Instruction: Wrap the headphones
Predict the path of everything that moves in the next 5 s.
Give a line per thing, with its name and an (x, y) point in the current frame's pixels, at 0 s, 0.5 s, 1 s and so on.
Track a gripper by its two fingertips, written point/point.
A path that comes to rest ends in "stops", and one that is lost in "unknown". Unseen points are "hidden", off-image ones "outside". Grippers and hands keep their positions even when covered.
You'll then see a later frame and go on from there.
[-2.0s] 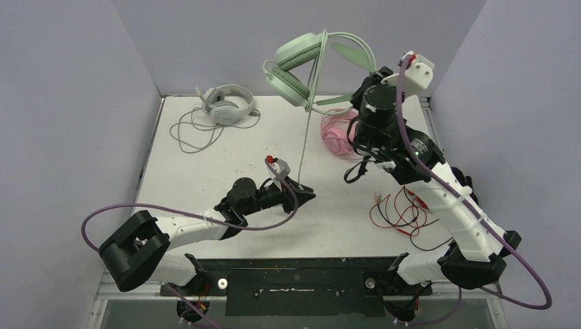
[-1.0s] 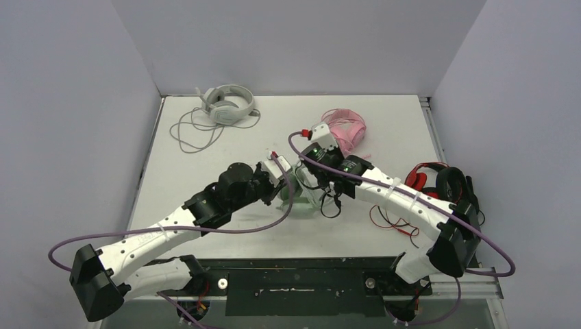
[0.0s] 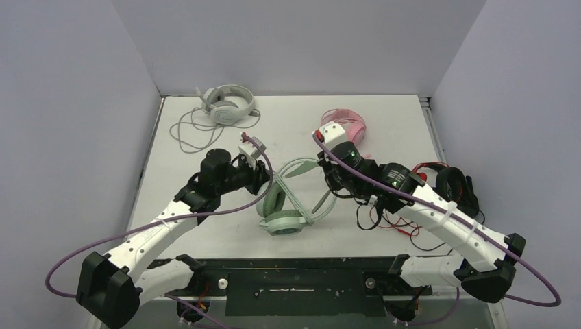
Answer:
mint green headphones: (295, 196) (303, 176) (297, 160) (291, 142) (282, 137) (283, 132) (286, 129) (291, 120) (293, 125) (290, 143) (292, 161)
robot's left gripper: (272, 174)/(277, 178) (275, 176)/(281, 182) (261, 166)/(271, 174) (247, 161)/(265, 172) (253, 140)/(271, 152) (264, 133)/(277, 143) (273, 137)/(274, 139) (289, 147)/(290, 149) (294, 151)/(295, 152) (289, 171)/(290, 171) (288, 187)/(289, 186)
robot's right gripper: (325, 172)/(329, 170) (333, 150)/(338, 149) (330, 142)/(334, 142) (328, 122)/(332, 123) (320, 119)/(323, 120) (322, 115)/(325, 115) (324, 113)/(328, 114) (328, 117)/(331, 119) (334, 130)/(337, 132) (326, 151)/(329, 153) (323, 168)/(327, 170)

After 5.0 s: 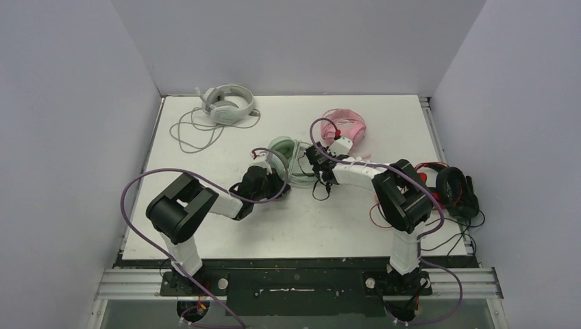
mint green headphones: (292, 161) (302, 149) (311, 134) (313, 127) stops
white headphones with microphone: (228, 105) (228, 105) (228, 105) (228, 105) (228, 105) (228, 105) (227, 108) (227, 133) (241, 168) stops
pink headphones: (343, 132) (349, 128) (359, 122) (364, 120) stops
robot's left gripper: (288, 186)/(290, 186) (297, 173)/(298, 173) (303, 157)/(304, 156) (303, 151)/(311, 150) (259, 151)/(283, 148) (229, 102)/(245, 97) (236, 106)/(254, 102) (238, 145)/(250, 141) (259, 189)/(268, 189) (250, 165)/(275, 170) (259, 176)/(272, 179)
robot's right gripper: (323, 168)/(327, 170) (322, 152)/(341, 162) (338, 141)/(360, 153) (347, 136)/(369, 148) (351, 135)/(375, 146) (355, 136)/(379, 146) (358, 131)/(383, 140) (360, 130)/(385, 140) (349, 146)/(372, 154) (335, 164)/(357, 168) (344, 169)/(366, 173)

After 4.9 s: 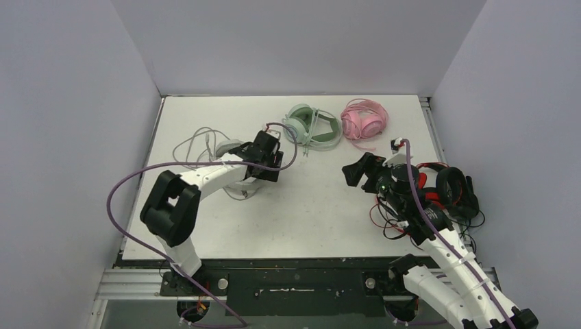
white headphones with microphone: (239, 167) (240, 174) (261, 182) (274, 195) (280, 211) (287, 216) (288, 214) (294, 211) (310, 184) (324, 166) (326, 168)
robot's left gripper: (257, 173)/(273, 177) (265, 182)/(268, 183) (285, 189)/(287, 190) (301, 194)/(302, 194) (296, 210)/(311, 214) (263, 179)/(285, 182) (237, 186)/(262, 189) (205, 184)/(233, 180) (228, 188)/(249, 188) (246, 173)/(264, 178) (260, 173)/(262, 174)
robot's right gripper: (344, 168)/(366, 172) (345, 174)/(367, 178) (348, 178)/(371, 182) (332, 185)/(353, 186) (333, 196)/(356, 200) (316, 217)/(341, 218) (307, 219)/(328, 219) (321, 212)/(325, 212) (344, 173)/(348, 173) (358, 161)/(363, 161) (363, 155)/(368, 155)

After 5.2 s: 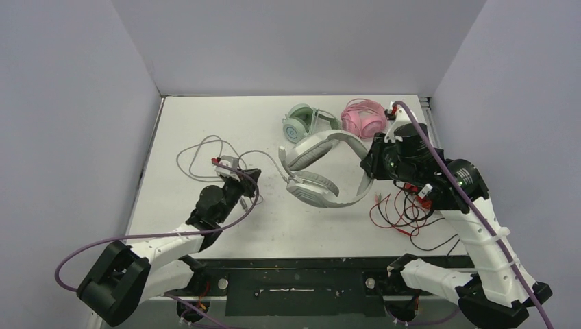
white headphones with microphone: (327, 169) (322, 185) (318, 202) (310, 208) (301, 209) (302, 196) (310, 170) (324, 137) (343, 121) (361, 109) (357, 115)
robot's left gripper: (259, 168)/(260, 169) (257, 131)/(259, 132) (282, 123)/(283, 124) (304, 143)/(305, 144) (311, 155)/(312, 156) (307, 159)/(311, 161) (299, 163)/(305, 168) (306, 172)/(310, 178) (309, 185)/(310, 187) (306, 195)/(306, 195) (305, 200)/(306, 201)
robot's right gripper: (362, 163)/(367, 163) (357, 186)/(362, 186) (346, 193)/(350, 191) (332, 194)/(336, 192) (321, 195)/(325, 192) (322, 187)/(325, 185) (333, 160)/(337, 159) (356, 130)/(360, 130) (371, 122)/(375, 124) (400, 122)/(405, 126) (399, 124)/(404, 127)

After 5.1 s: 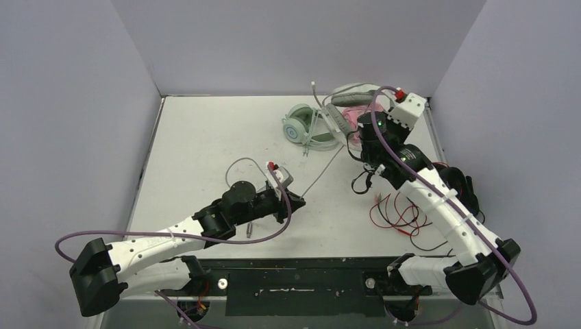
white headphones with microphone: (356, 116) (331, 164) (315, 196) (355, 153) (363, 125) (379, 108) (383, 123) (353, 161) (329, 190) (314, 209) (309, 209)
robot's left gripper: (305, 200)/(305, 202) (284, 176)/(285, 177) (281, 161)/(282, 162) (295, 182)/(295, 184) (307, 220)/(307, 222) (328, 254)/(328, 255) (339, 260)/(339, 262) (318, 186)/(319, 188) (294, 150)/(295, 151) (279, 125)/(280, 126) (280, 126)/(281, 127)
robot's right gripper: (394, 127)/(399, 129) (368, 165)/(372, 166) (351, 187)/(355, 187) (388, 164)/(392, 166) (386, 142)/(390, 145) (397, 135)/(399, 139) (411, 147)/(414, 151) (382, 166)/(387, 167) (359, 179)/(363, 178) (339, 194)/(343, 191) (333, 190)/(337, 187)

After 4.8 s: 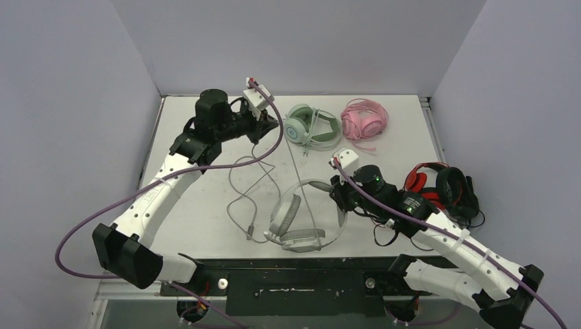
white headphones with microphone: (308, 215) (312, 200) (309, 171) (313, 121) (336, 94) (352, 85) (370, 90) (384, 103) (378, 137) (351, 165) (325, 198)
robot's left gripper: (277, 121)/(278, 123) (282, 143)/(283, 144) (284, 146)/(287, 148) (303, 157)/(306, 162) (309, 174)/(311, 176) (297, 200)/(298, 201) (290, 206)/(290, 207) (297, 222)/(297, 224) (313, 231)/(314, 232) (282, 176)/(283, 177) (280, 164)/(281, 165)
robot's right gripper: (330, 195)/(334, 192) (340, 181)/(345, 179) (342, 156)/(346, 155) (345, 116)/(349, 117) (375, 95)/(380, 97) (395, 91)/(401, 94) (417, 91)/(422, 94) (421, 110)/(425, 113) (416, 154)/(420, 157) (387, 164)/(392, 165) (351, 188)/(355, 186)

